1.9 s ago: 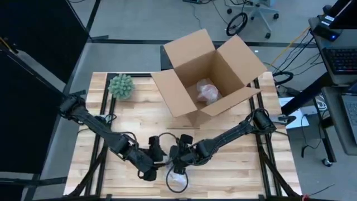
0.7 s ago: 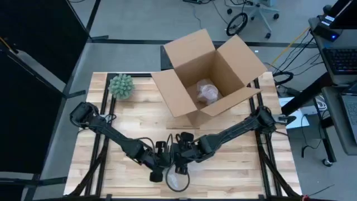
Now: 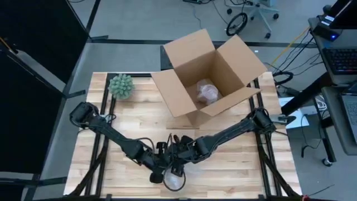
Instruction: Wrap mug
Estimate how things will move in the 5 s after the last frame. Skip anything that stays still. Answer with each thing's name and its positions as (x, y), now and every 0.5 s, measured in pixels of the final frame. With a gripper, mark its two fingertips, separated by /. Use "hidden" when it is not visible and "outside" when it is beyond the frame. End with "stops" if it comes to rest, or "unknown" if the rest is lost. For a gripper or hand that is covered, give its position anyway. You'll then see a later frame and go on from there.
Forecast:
left gripper: (173, 160)/(173, 162) (172, 160)/(171, 162) (169, 157)/(168, 160) (165, 157)/(165, 160) stops
right gripper: (171, 154)/(170, 156) (170, 152)/(170, 155) (170, 152)/(170, 155) (169, 151)/(168, 154) (166, 147)/(165, 151) (165, 150)/(165, 154) (166, 155)/(166, 159) (168, 156)/(168, 160) (170, 154)/(170, 158) (170, 161)/(171, 164) (171, 166)/(172, 169)

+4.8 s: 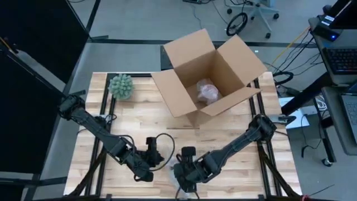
bubble-wrapped orange mug: (179, 168) (179, 168) (179, 168) (179, 168) (179, 168) (179, 168) (179, 168) (179, 168) (180, 168) (180, 164) (179, 145)
right gripper: (171, 167)/(171, 170) (172, 164)/(172, 167) (174, 163)/(174, 167) (177, 167)/(177, 171) (172, 159)/(171, 167) (170, 158)/(170, 168) (169, 157)/(168, 169) (167, 157)/(167, 169) (165, 158)/(165, 167) (166, 156)/(166, 162) (176, 137)/(176, 142)

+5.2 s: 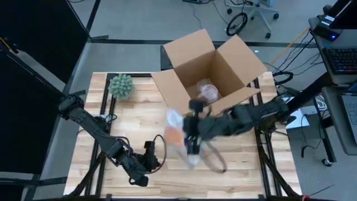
bubble-wrapped orange mug: (178, 137) (190, 71) (210, 68) (204, 83) (201, 89) (198, 92) (196, 90) stops
left gripper: (161, 164)/(160, 166) (163, 160)/(163, 161) (168, 151)/(167, 152) (170, 146)/(169, 147) stops
right gripper: (180, 130)/(180, 135) (196, 70)/(195, 74) (205, 61)/(204, 65) (197, 77)/(195, 80) (194, 82)/(192, 88) (194, 80)/(190, 88) (198, 66)/(193, 76) (203, 70)/(198, 79) (206, 103)/(204, 109) (210, 135)/(209, 139) (213, 140)/(212, 141)

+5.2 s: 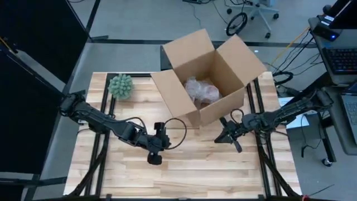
left gripper: (171, 143)/(171, 145) (171, 142)/(171, 143) (168, 140)/(168, 142) (165, 138)/(165, 140) (152, 131)/(151, 133) (141, 126)/(140, 127) stops
right gripper: (215, 140)/(214, 142) (216, 126)/(216, 127) (222, 125)/(222, 127) (227, 125)/(227, 126) stops

